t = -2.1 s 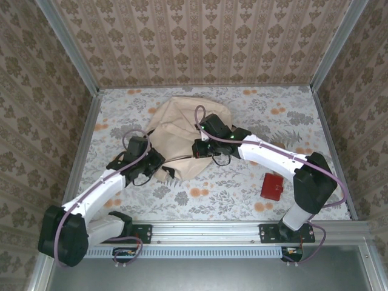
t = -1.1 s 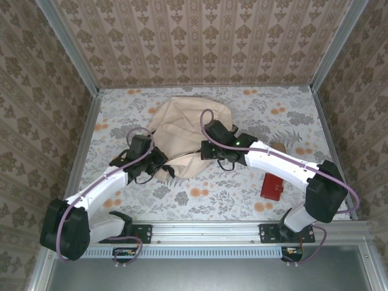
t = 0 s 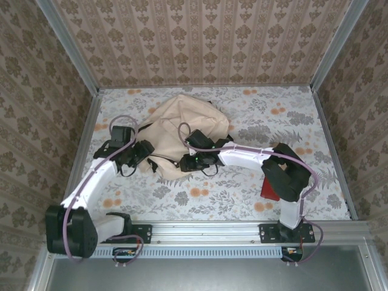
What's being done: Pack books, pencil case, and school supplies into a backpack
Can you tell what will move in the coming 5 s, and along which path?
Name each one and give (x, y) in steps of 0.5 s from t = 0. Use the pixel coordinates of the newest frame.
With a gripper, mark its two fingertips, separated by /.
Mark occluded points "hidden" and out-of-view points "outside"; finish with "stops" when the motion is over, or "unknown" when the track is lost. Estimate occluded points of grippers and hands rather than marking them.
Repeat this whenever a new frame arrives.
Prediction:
robot's left gripper: (141, 155)/(150, 148) (157, 166)/(166, 156) (161, 163)/(165, 158) (159, 166)/(164, 160) (159, 166)/(164, 160) (160, 166)/(164, 159) (160, 166)/(164, 159) (160, 165)/(164, 159) (160, 164)/(164, 158) (162, 161)/(166, 155) (164, 161)/(167, 155)
robot's right gripper: (182, 166)/(188, 165) (176, 166)/(183, 165) (179, 167)/(187, 166) (171, 162)/(180, 158) (170, 169)/(179, 161) (171, 168)/(181, 159) (172, 171)/(178, 165) (175, 165)/(177, 163) (177, 166)/(181, 163) (177, 162)/(184, 158) (182, 164)/(188, 163)

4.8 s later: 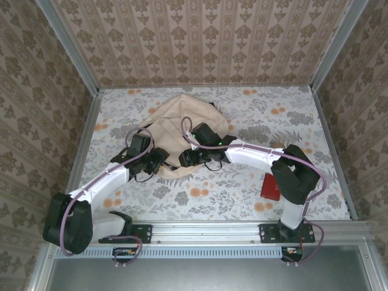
robot's left gripper: (162, 162)/(167, 155) (166, 158)/(166, 158) (162, 148)/(162, 148) (161, 148)/(161, 148) (161, 147)/(161, 147) (162, 147)/(162, 147) (163, 147)/(163, 147) (164, 147)/(164, 147) (171, 146)/(171, 146) stops
robot's right gripper: (181, 160)/(188, 158) (186, 169)/(192, 169) (185, 162)/(189, 162) (173, 157)/(182, 153) (172, 162)/(176, 160) (175, 161)/(178, 160) (172, 159)/(180, 156) (172, 156)/(178, 153) (176, 156)/(184, 151) (184, 149)/(190, 145) (183, 151)/(190, 145)

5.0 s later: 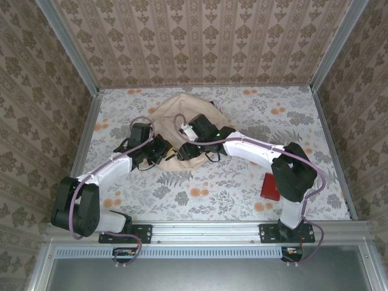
robot's left gripper: (172, 146)/(172, 146) (177, 148)/(177, 148) (182, 149)/(182, 149) (182, 148)/(182, 148) (182, 149)/(182, 149) (182, 149)/(182, 149) (181, 151)/(181, 151) (176, 155)/(176, 155) (174, 155)/(174, 155) (172, 158)/(172, 158) (171, 160)/(171, 160)
robot's right gripper: (183, 151)/(190, 145) (183, 157)/(189, 158) (180, 160)/(186, 162) (184, 157)/(187, 158) (184, 156)/(191, 157) (188, 158)/(191, 159) (193, 160)/(193, 160) (203, 161)/(203, 161) (205, 152)/(205, 152) (201, 161)/(201, 161) (199, 164)/(200, 164)

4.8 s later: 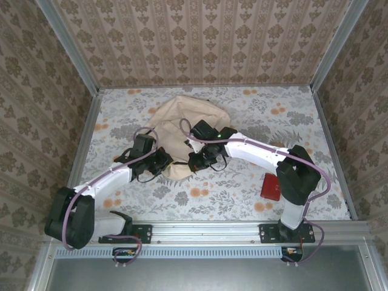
beige backpack: (187, 136) (188, 137) (191, 137) (198, 138) (197, 138) (196, 140) (194, 147) stops
robot's left gripper: (172, 159)/(172, 159) (174, 159)/(174, 159) (167, 161)/(177, 151) (168, 140)/(182, 135) (187, 128)/(196, 126) (186, 139)/(193, 137) (187, 137)/(198, 135) (210, 136)/(217, 136) (214, 136)/(218, 136) (214, 136)/(214, 136) (208, 130)/(212, 130)
robot's right gripper: (191, 168)/(191, 168) (207, 156)/(207, 156) (224, 152)/(224, 152) (229, 140)/(245, 141) (211, 140)/(223, 144) (208, 158)/(220, 161) (221, 140)/(233, 145) (228, 141)/(238, 147) (227, 140)/(236, 145) (225, 139)/(233, 144) (220, 138)/(227, 143)

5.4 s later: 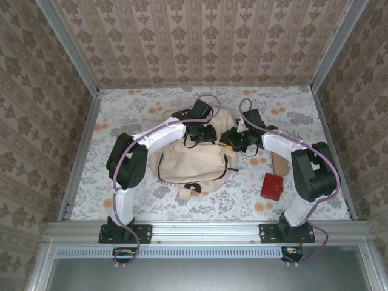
tan pencil case: (279, 159) (279, 159) (279, 159) (279, 159) (279, 159) (279, 159) (279, 159) (279, 158) (276, 156) (266, 149) (257, 148)
robot's left gripper: (209, 137)/(215, 136) (213, 138)/(218, 137) (214, 139)/(216, 138) (204, 135)/(204, 135) (169, 140)/(169, 140) (153, 143)/(153, 143) (142, 149)/(157, 143) (141, 147)/(160, 140) (145, 142)/(166, 137) (177, 130)/(191, 133) (184, 136)/(194, 135)
robot's right gripper: (221, 141)/(225, 144) (220, 143)/(221, 143) (221, 144)/(221, 145) (222, 143)/(222, 143) (223, 142)/(223, 143) (219, 139)/(230, 142) (269, 144)/(290, 151) (268, 161)/(288, 167) (269, 163)/(282, 166) (257, 151)/(270, 154) (249, 154)/(262, 156)

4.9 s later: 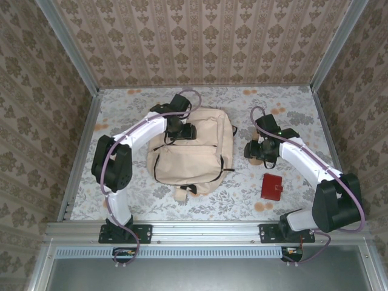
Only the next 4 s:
tan pencil case: (258, 149) (254, 147) (224, 151) (209, 151) (201, 151) (200, 148) (199, 144) stops
robot's left gripper: (183, 136)/(193, 135) (191, 134)/(192, 134) (189, 124)/(189, 124) (188, 123)/(188, 123) (187, 122)/(187, 122) (188, 122)/(188, 122) (188, 124)/(188, 124) stops
robot's right gripper: (250, 153)/(263, 155) (246, 153)/(259, 155) (218, 160)/(230, 158) (197, 163)/(209, 159) (199, 168)/(210, 163) (197, 157)/(209, 153) (192, 150)/(208, 148) (201, 158)/(214, 162) (200, 150)/(204, 152)

